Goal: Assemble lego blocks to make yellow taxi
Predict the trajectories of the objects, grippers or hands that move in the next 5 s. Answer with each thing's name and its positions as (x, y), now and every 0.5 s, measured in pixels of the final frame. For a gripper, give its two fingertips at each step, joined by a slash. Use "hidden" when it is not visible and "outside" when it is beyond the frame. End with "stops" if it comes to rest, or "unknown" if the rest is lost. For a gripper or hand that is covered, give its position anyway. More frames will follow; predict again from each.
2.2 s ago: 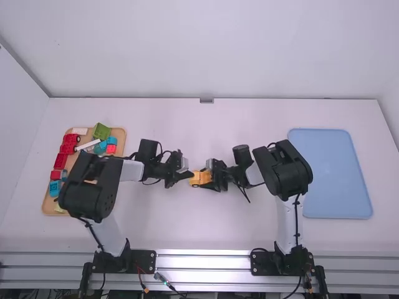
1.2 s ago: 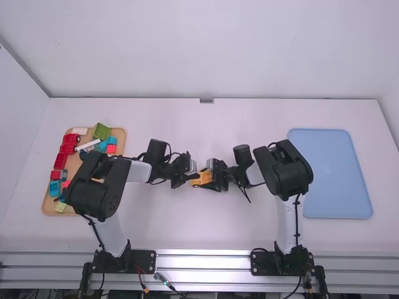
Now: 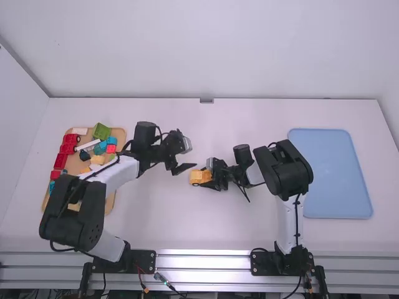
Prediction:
robot's left gripper: (189, 140)/(196, 164) (165, 137)/(181, 150) (154, 139)/(175, 145) (114, 147)/(139, 141) (83, 163)/(104, 148) (86, 163)/(105, 146) (90, 170)/(106, 152) (97, 166)/(109, 151) (95, 172)/(108, 157) (92, 170)/(103, 156) (95, 170)/(100, 154)
robot's right gripper: (201, 184)/(201, 171) (200, 188)/(202, 167) (210, 192)/(216, 171) (221, 179)/(231, 156) (223, 175)/(233, 152) stops

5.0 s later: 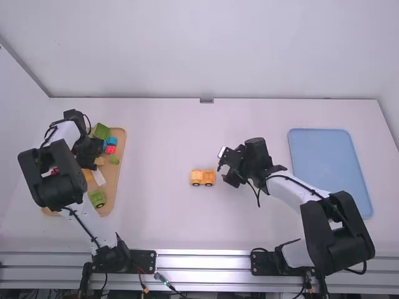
robot's left gripper: (95, 170)/(100, 154) (97, 170)/(99, 155) (98, 172)/(100, 157) (99, 170)/(100, 163) (101, 173)/(104, 164) (86, 165)/(102, 147) (82, 171)/(99, 157) (81, 175)/(99, 161) (84, 172)/(98, 162) (88, 169)/(96, 164) (90, 167)/(96, 163)

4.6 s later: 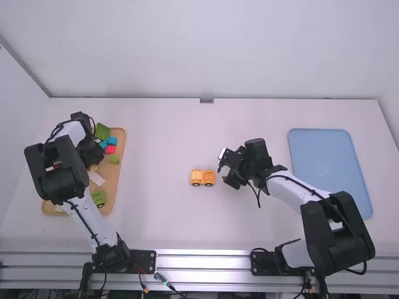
yellow curved lego brick: (92, 166) (95, 164) (103, 161) (103, 161) (103, 161) (102, 161) (100, 158) (97, 153) hidden hidden hidden
robot's left gripper: (88, 169)/(96, 164) (92, 165)/(99, 161) (94, 166)/(112, 155) (97, 164)/(110, 154) (96, 165)/(106, 156) (101, 166)/(107, 160) (101, 165)/(106, 160) (99, 147)/(104, 142) (173, 134)/(180, 136) (229, 162)/(231, 169) (232, 172)/(233, 179)
robot's right gripper: (223, 177)/(234, 154) (223, 177)/(234, 154) (224, 178)/(234, 155) (224, 178)/(234, 155) (224, 177)/(234, 155) (224, 177)/(234, 155) (223, 176)/(234, 154) (222, 164)/(238, 144) (251, 152)/(277, 144) (276, 158)/(307, 158) (277, 160)/(308, 160)

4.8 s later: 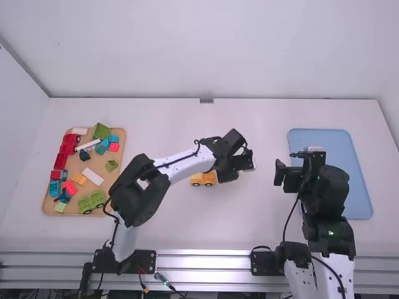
robot's left gripper: (232, 170)/(234, 177) (231, 174)/(232, 181) (230, 174)/(231, 181) (230, 167)/(231, 189) (231, 153)/(235, 176) (200, 139)/(205, 160) (180, 145)/(190, 166) (186, 160)/(187, 184) stops
robot's right gripper: (277, 160)/(309, 160) (276, 159)/(306, 159) (271, 160)/(302, 157) (273, 160)/(304, 157) (269, 156)/(299, 152) (254, 162)/(278, 149) (234, 179)/(243, 155) (233, 192)/(232, 168) (232, 192)/(230, 171) (231, 187)/(230, 172) (231, 189)/(229, 173)

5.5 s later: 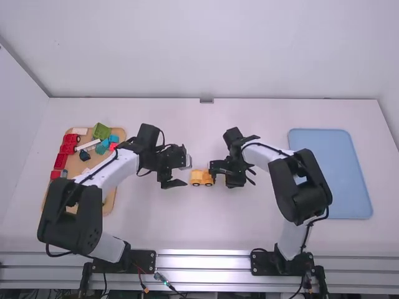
robot's left gripper: (186, 159)/(186, 184) (186, 159)/(186, 184) (186, 159)/(186, 184) (186, 158)/(186, 183) (185, 153)/(188, 178) (185, 153)/(188, 178) (185, 153)/(188, 178) (185, 153)/(188, 178) (185, 153)/(188, 178) (185, 153)/(188, 178) (184, 150)/(188, 174)
robot's right gripper: (229, 187)/(228, 173) (229, 185)/(228, 175) (230, 186)/(230, 179) (229, 183)/(231, 177) (226, 176)/(232, 174) (229, 172)/(235, 176) (234, 175)/(236, 181) (236, 173)/(237, 179) (235, 165)/(239, 187) (229, 146)/(242, 167) (237, 140)/(252, 159)

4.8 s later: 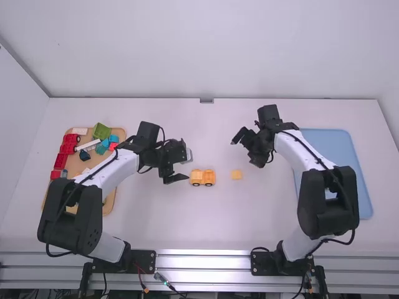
robot's left gripper: (185, 153)/(188, 177) (181, 149)/(185, 173) (181, 149)/(184, 173) (184, 150)/(187, 174) (194, 159)/(195, 185) (196, 161)/(198, 186) (199, 160)/(199, 183) (199, 159)/(199, 183) (199, 159)/(199, 183) (199, 160)/(199, 184) (199, 163)/(200, 186)
robot's right gripper: (232, 143)/(249, 160) (226, 131)/(243, 140) (224, 144)/(241, 129) (233, 160)/(241, 138) (236, 169)/(236, 144) (234, 179)/(235, 155) (234, 184)/(237, 161) (235, 182)/(236, 161) (235, 182)/(235, 167) (232, 178)/(232, 172) (232, 175)/(232, 169)

